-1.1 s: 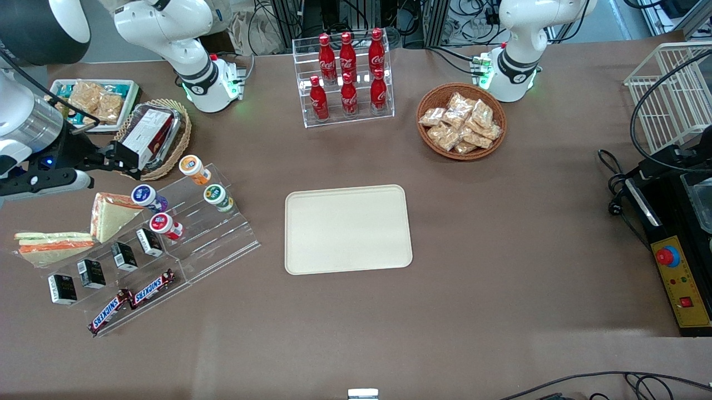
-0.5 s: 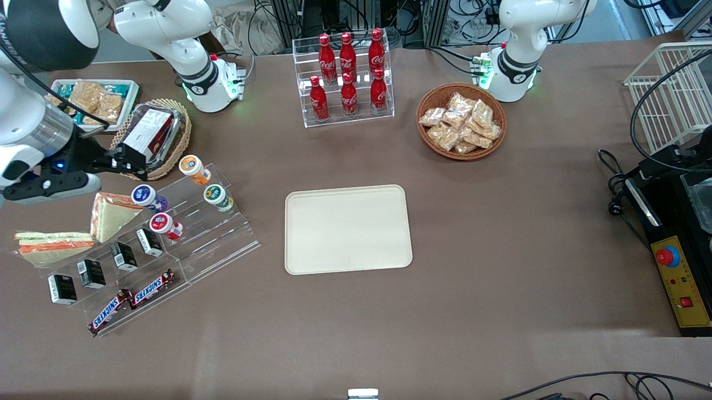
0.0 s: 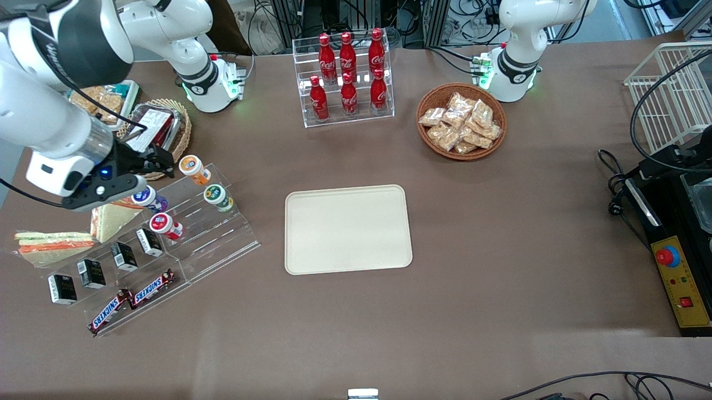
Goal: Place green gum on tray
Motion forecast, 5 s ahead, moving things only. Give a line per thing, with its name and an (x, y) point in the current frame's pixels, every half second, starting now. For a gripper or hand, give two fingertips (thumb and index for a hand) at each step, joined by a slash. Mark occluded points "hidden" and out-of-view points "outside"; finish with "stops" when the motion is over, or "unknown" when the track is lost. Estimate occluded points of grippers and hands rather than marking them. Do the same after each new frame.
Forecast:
green gum bottle: (219, 198) (219, 198) (219, 198) (219, 198) (220, 198) (221, 199) (209, 190) (211, 173) (276, 185) (317, 204) (313, 204)
hand on the left: outside outside outside outside outside (362, 6)/(360, 12) (354, 8)/(352, 15) (346, 7)/(344, 15) (353, 7)/(351, 14) (356, 8)/(353, 15) (344, 15)/(341, 24)
hand on the right: outside outside outside outside (379, 13)/(377, 19) (374, 9)/(374, 17) (363, 9)/(364, 17) (354, 10)/(354, 17) (360, 9)/(361, 18) (369, 11)/(370, 20) (385, 17)/(386, 26)
gripper: (132, 188)/(171, 175) (163, 199)/(198, 185) (193, 202)/(224, 190) (200, 200)/(229, 188) (204, 198)/(231, 188) (212, 198)/(230, 191) (191, 192)/(212, 184) (191, 166)/(216, 160) (283, 174)/(305, 173) (310, 200)/(329, 200) (305, 199)/(322, 199)

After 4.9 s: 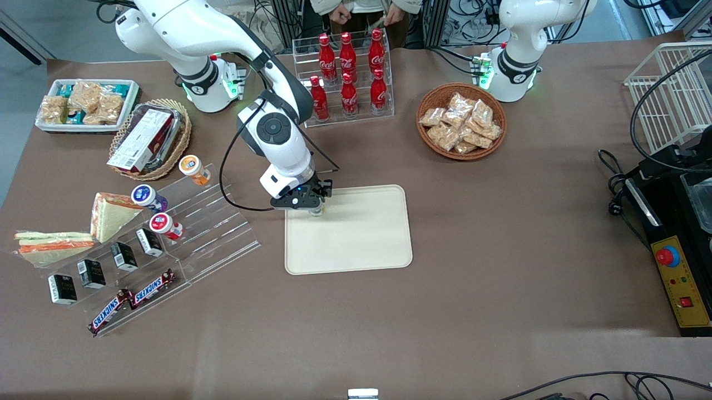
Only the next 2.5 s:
hand on the left: (347, 14)/(344, 23) (327, 20)/(325, 29) (310, 15)/(312, 24) (305, 14)/(308, 23) stops
gripper: (306, 200)/(324, 200) (300, 197)/(318, 196) (293, 196)/(321, 195) (285, 193)/(315, 193) (211, 173)/(251, 172) (82, 183)/(127, 180)

